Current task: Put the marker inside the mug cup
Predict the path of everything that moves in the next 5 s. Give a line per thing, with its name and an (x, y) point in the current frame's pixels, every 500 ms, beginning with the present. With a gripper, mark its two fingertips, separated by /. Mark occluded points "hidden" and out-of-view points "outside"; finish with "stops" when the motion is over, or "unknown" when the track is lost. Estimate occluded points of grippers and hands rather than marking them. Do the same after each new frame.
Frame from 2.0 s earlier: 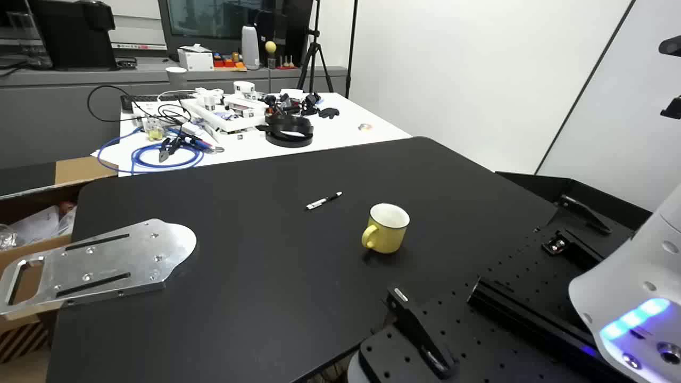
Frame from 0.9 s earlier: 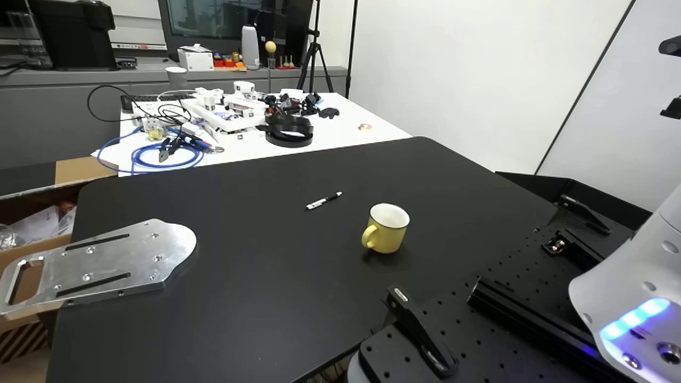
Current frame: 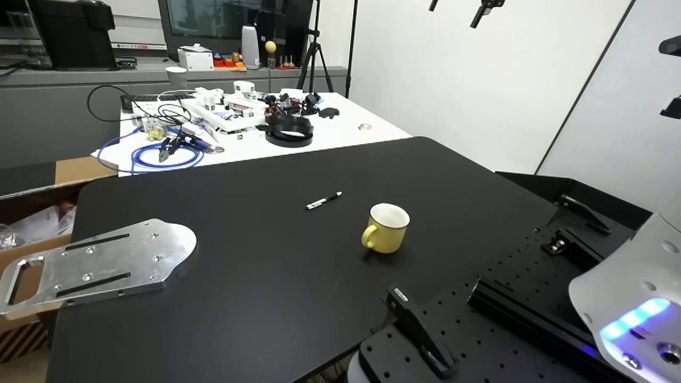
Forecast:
gripper: (471, 26)/(432, 11) (418, 48)/(385, 36) (378, 64)/(346, 54) (369, 63)/(336, 51) (369, 64)/(335, 51) (352, 85)/(321, 72) (338, 114)/(312, 102) (332, 140)/(307, 131) (329, 160)/(305, 151) (329, 174)/(305, 165) (334, 187)/(309, 179)

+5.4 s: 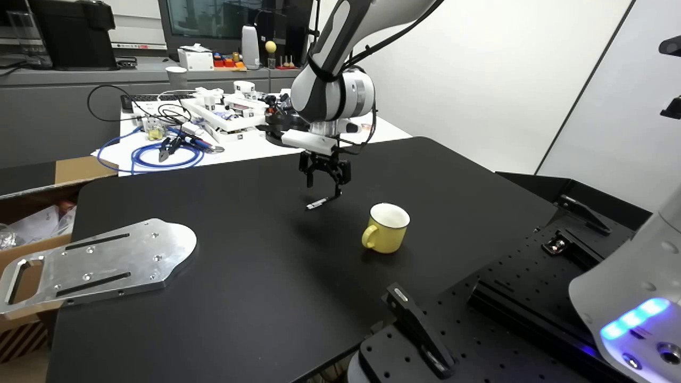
black and white marker: (323, 200) (323, 200) (323, 200) (329, 203) (334, 195) (337, 174) (346, 153) (357, 141) (365, 140) (380, 152) (388, 174)
gripper: (336, 194)/(311, 186) (342, 203)/(316, 194) (338, 205)/(319, 198) (333, 202)/(327, 200) (339, 197)/(334, 196) (339, 174)/(335, 173) (350, 151)/(345, 151) (363, 144)/(357, 145) (368, 145)/(361, 145) (383, 159)/(377, 160) (393, 179)/(386, 179)

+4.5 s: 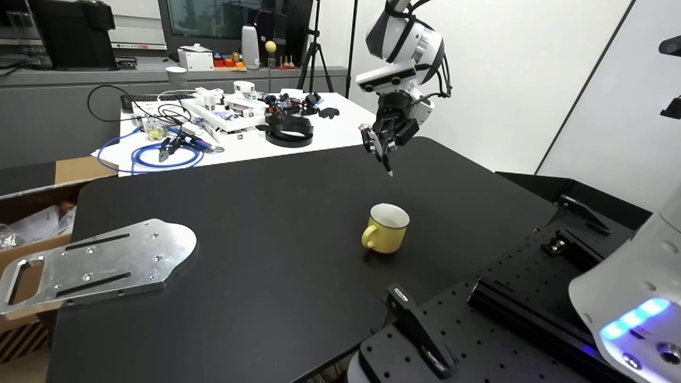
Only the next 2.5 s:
black and white marker: (381, 153) (389, 175) (382, 192) (379, 205) (376, 221) (369, 219)
gripper: (384, 160)/(378, 161) (392, 180)/(386, 181) (386, 199)/(380, 199) (383, 210)/(377, 210) (386, 213)/(371, 211) (385, 189)/(354, 184)

